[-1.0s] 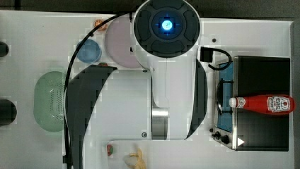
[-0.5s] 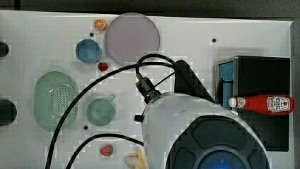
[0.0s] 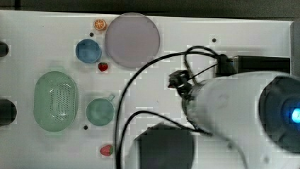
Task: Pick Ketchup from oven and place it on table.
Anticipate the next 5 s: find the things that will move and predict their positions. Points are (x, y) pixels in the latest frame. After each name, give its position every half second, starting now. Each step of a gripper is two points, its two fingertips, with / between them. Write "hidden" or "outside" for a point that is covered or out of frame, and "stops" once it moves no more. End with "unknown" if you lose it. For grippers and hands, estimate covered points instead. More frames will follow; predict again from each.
red ketchup bottle: hidden hidden (264, 104) (264, 104) (261, 105) (269, 102) (247, 96) hidden hidden hidden (156, 84)
gripper: (200, 118)/(186, 88) (246, 115)/(241, 85) (277, 119)/(278, 94) (288, 116)/(290, 90) (272, 118)/(273, 95) (281, 113)/(283, 95) (258, 101)/(255, 79) (180, 71)/(168, 54) (161, 98)/(152, 88) (169, 99)/(161, 87) (162, 94)/(149, 79)

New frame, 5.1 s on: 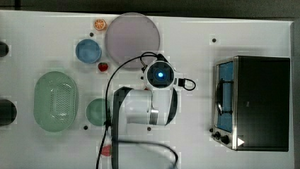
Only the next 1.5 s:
gripper: (162, 89)/(149, 73) (178, 62)/(159, 36) (182, 92)/(164, 66) (177, 89)/(158, 62)

